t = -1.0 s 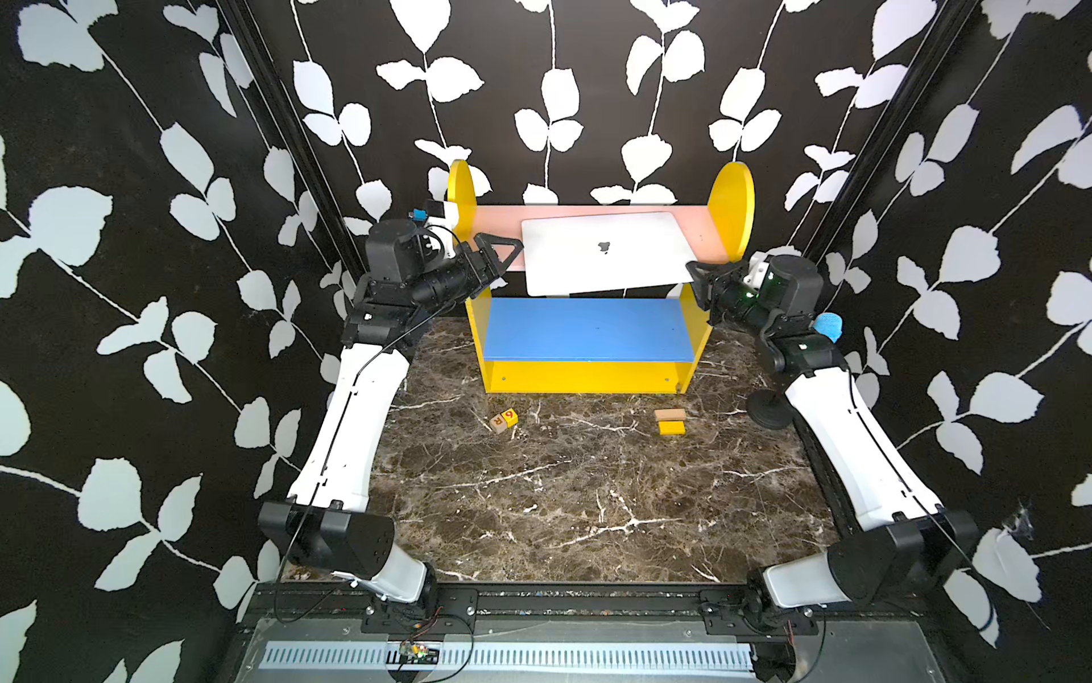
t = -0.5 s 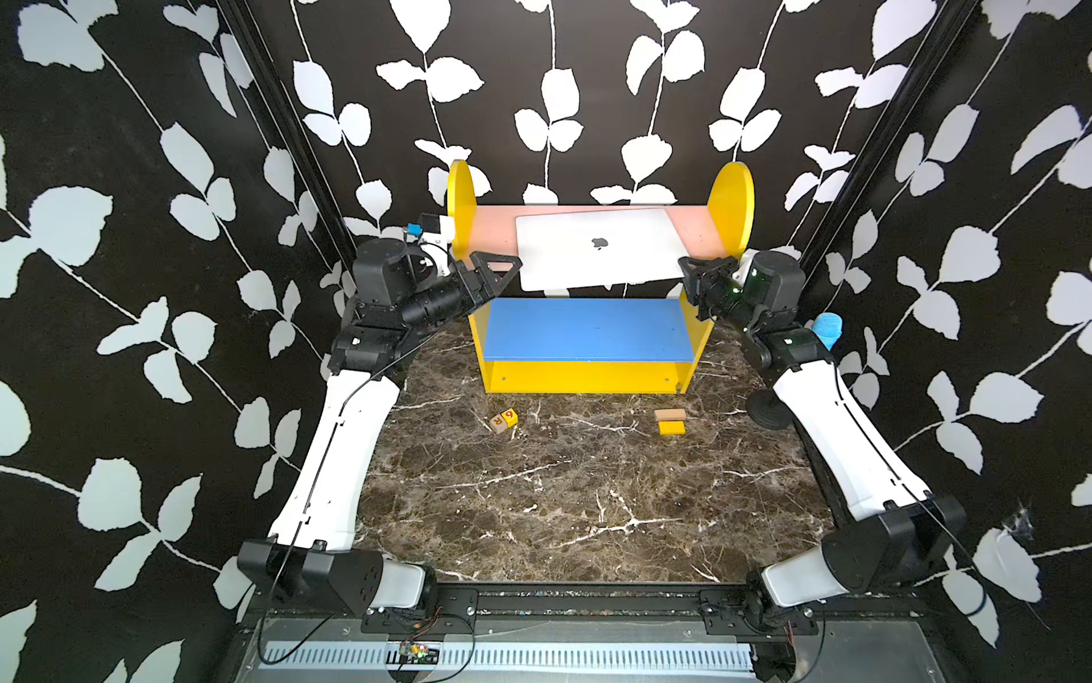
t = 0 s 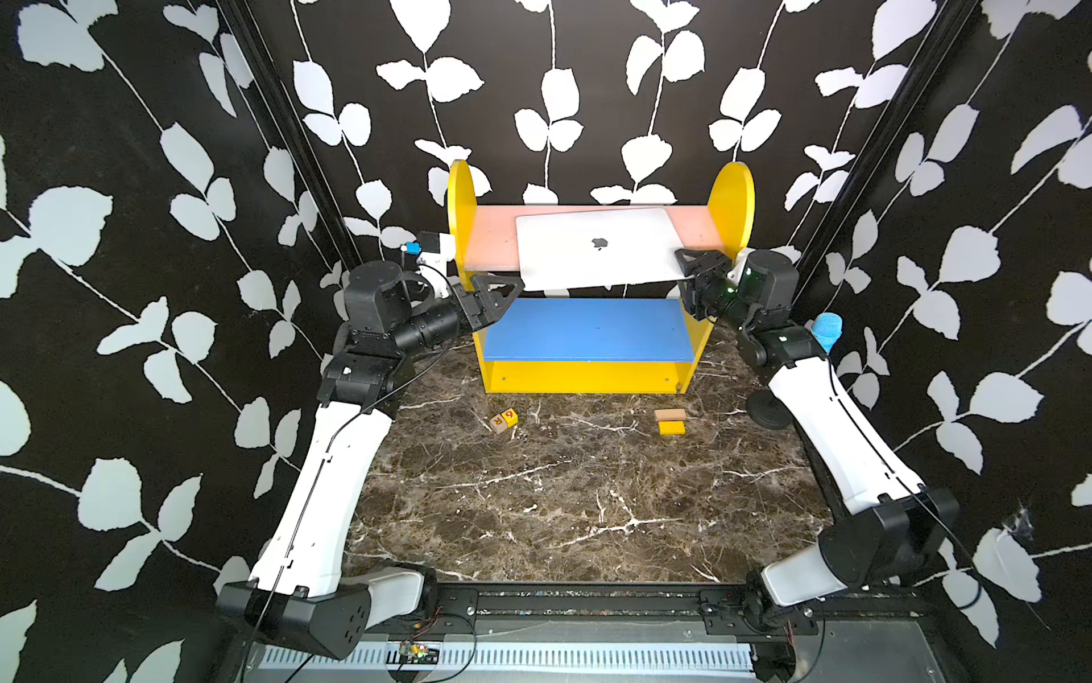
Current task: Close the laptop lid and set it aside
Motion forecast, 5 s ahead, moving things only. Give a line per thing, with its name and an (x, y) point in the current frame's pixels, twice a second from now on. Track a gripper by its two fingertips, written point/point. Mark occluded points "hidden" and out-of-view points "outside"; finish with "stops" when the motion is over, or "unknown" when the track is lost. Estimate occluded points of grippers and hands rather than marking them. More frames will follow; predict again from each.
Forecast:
robot's left gripper: (502, 295)/(522, 284) (542, 311)/(563, 306) (558, 314)/(565, 313) (563, 303)/(565, 303) (556, 298)/(557, 298) (544, 282)/(545, 282) (547, 280)/(549, 279) (550, 274)/(551, 273) stops
robot's right gripper: (678, 251)/(679, 275) (692, 259)/(696, 284) (682, 289)/(683, 291) (654, 287)/(654, 287) (647, 288)/(648, 289) (643, 283)/(644, 284) (643, 276)/(644, 277) (648, 272)/(649, 272) (654, 269)/(655, 270) stops

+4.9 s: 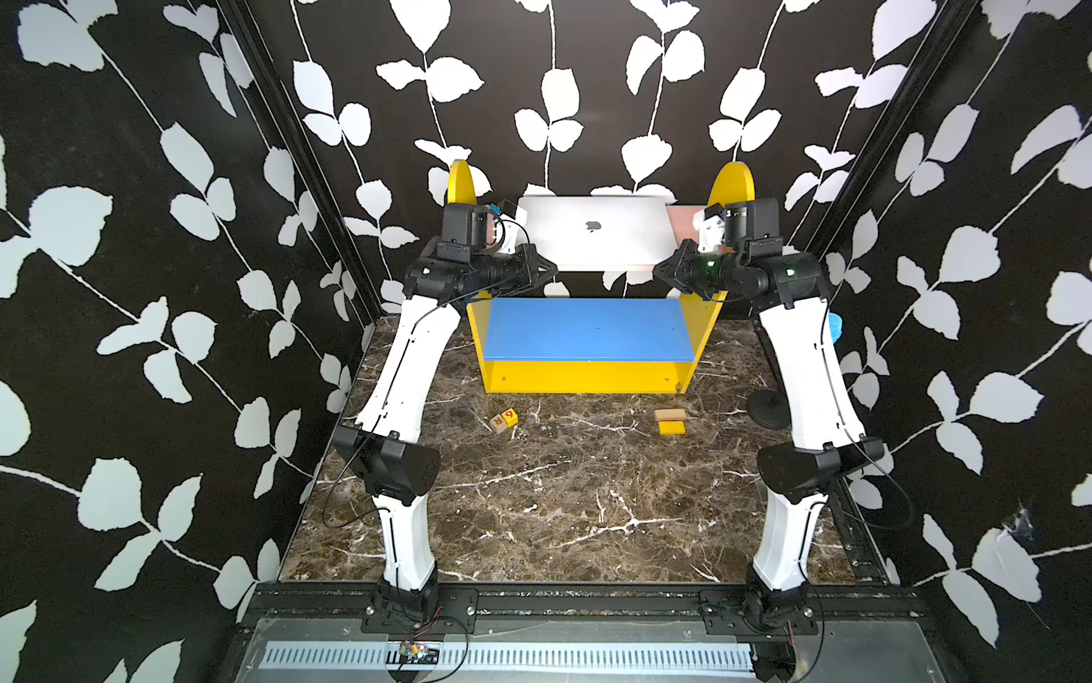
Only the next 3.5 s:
robot's left gripper: (554, 269)/(556, 268) (544, 266)/(551, 264) (525, 290)/(546, 284) (477, 319)/(518, 316) (433, 370)/(480, 365) (409, 407)/(457, 398) (405, 418)/(449, 414) (412, 407)/(455, 405)
robot's right gripper: (657, 268)/(658, 269) (673, 264)/(678, 268) (680, 279)/(700, 291) (678, 325)/(712, 336) (688, 401)/(731, 400) (715, 420)/(762, 428) (714, 422)/(760, 426) (706, 410)/(751, 411)

